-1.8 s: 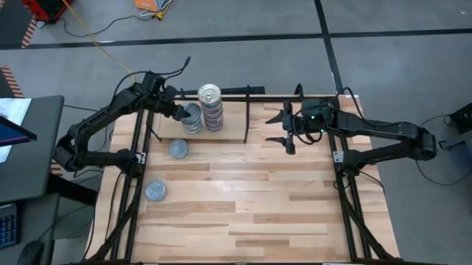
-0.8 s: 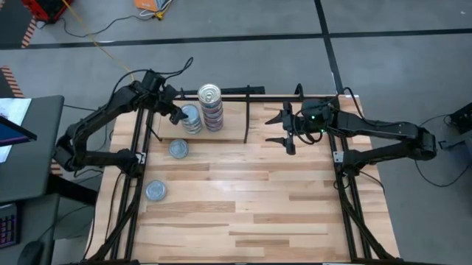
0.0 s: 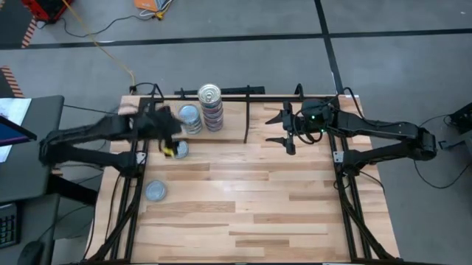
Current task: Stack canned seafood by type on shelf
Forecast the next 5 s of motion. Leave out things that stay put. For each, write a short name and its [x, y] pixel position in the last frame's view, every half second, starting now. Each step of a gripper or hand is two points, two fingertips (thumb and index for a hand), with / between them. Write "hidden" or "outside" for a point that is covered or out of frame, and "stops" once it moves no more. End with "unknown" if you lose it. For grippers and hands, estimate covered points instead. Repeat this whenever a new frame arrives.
blue-labeled seafood can: [178, 149] [178, 149] [178, 149] [178, 149] [178, 149] [178, 149] [178, 149] [180, 150] [184, 158] [192, 163] hidden
robot's left gripper: [185, 123]/[187, 137] [185, 155]/[185, 167] [177, 156]/[178, 165] [182, 156]/[183, 161] [186, 152]/[188, 157] [187, 152]/[189, 156] [179, 150]/[183, 157] [178, 154]/[180, 159] [185, 167]/[186, 167] [189, 174]/[189, 174] [205, 168]/[206, 175]
robot's right gripper: [265, 139]/[265, 123] [265, 139]/[265, 124] [264, 149]/[263, 133] [264, 153]/[262, 137] stops

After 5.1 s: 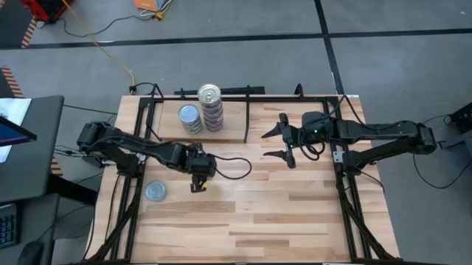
blue-labeled seafood can: hidden hidden hidden [190, 153] [193, 134] [192, 118] [189, 111] stops
robot's left gripper: [205, 165]/[206, 174] [196, 152]/[195, 168] [188, 155]/[186, 165] [184, 156]/[185, 161] [193, 131]/[195, 136] [186, 112]/[188, 115] [184, 109]/[187, 110] [185, 109]/[188, 111] [181, 109]/[187, 113] [178, 100]/[185, 107] [179, 111]/[182, 124]

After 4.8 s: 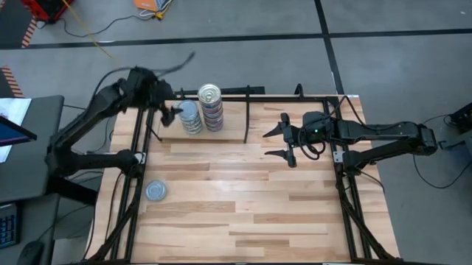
blue-labeled seafood can: [156, 191] [156, 191] [156, 191] [161, 189] [193, 184] [229, 180] [229, 180] [229, 181] [230, 180] [237, 174] [239, 171]
robot's left gripper: [178, 98]/[183, 110] [176, 151]/[178, 164] [160, 180]/[158, 193] [162, 180]/[157, 192] [206, 171]/[204, 182] [227, 170]/[227, 184] [222, 159]/[225, 172] [217, 159]/[221, 171] [216, 158]/[220, 170] [217, 165]/[219, 177] [215, 169]/[217, 181]
robot's right gripper: [265, 153]/[263, 136] [264, 149]/[263, 133] [264, 156]/[262, 140] [265, 161]/[262, 144] [265, 161]/[262, 144] [265, 171]/[266, 157] [241, 178]/[247, 166] [233, 177]/[239, 167] [238, 175]/[239, 173] [243, 169]/[243, 169] [250, 163]/[251, 160]

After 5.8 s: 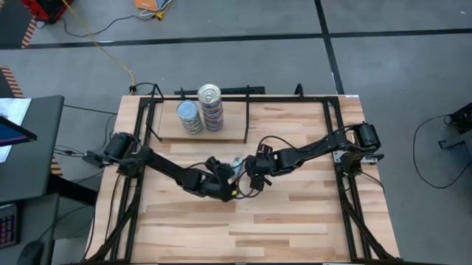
blue-labeled seafood can: [236, 168] [235, 167] [215, 158] [195, 149] [176, 121] [182, 112] [187, 105] stops
robot's left gripper: [231, 164]/[239, 177] [230, 162]/[239, 171] [230, 167]/[233, 172] [194, 146]/[198, 152] [173, 118]/[177, 121] [180, 105]/[185, 107] [184, 102]/[189, 104] [184, 102]/[190, 105] [182, 102]/[187, 103] [183, 99]/[186, 100] [187, 103]/[190, 104]
robot's right gripper: [250, 173]/[253, 163] [255, 173]/[258, 162] [263, 173]/[266, 161] [262, 173]/[265, 161] stops

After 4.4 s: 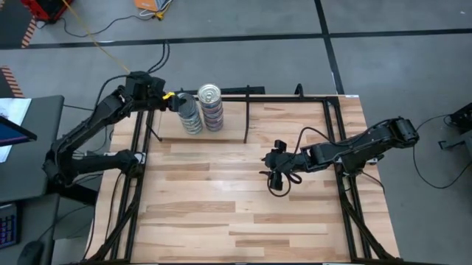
robot's left gripper: [182, 99]/[186, 100] [187, 103]/[191, 103] [184, 101]/[190, 103] [177, 99]/[186, 102] [174, 92]/[181, 102] [187, 137]/[187, 151] [191, 155]/[188, 169] [190, 157]/[187, 171] [190, 162]/[186, 175] [186, 167]/[180, 180] [184, 168]/[179, 181]
robot's right gripper: [260, 172]/[261, 161] [260, 172]/[261, 161] [260, 172]/[261, 161] [260, 172]/[261, 161] [263, 167]/[265, 155] [269, 160]/[270, 149] [282, 158]/[282, 147] [296, 152]/[296, 141] [308, 151]/[307, 140] [305, 153]/[304, 142] [296, 155]/[297, 145]

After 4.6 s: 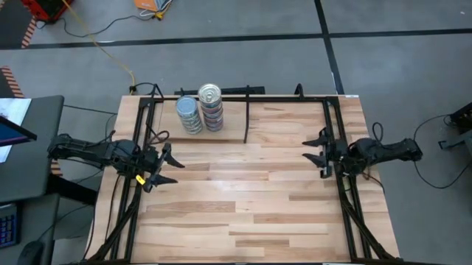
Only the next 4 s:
human hand: outside outside outside outside outside [4, 264]/[15, 249] [10, 260]/[27, 242] [12, 260]/[31, 242] [13, 260]/[32, 242]

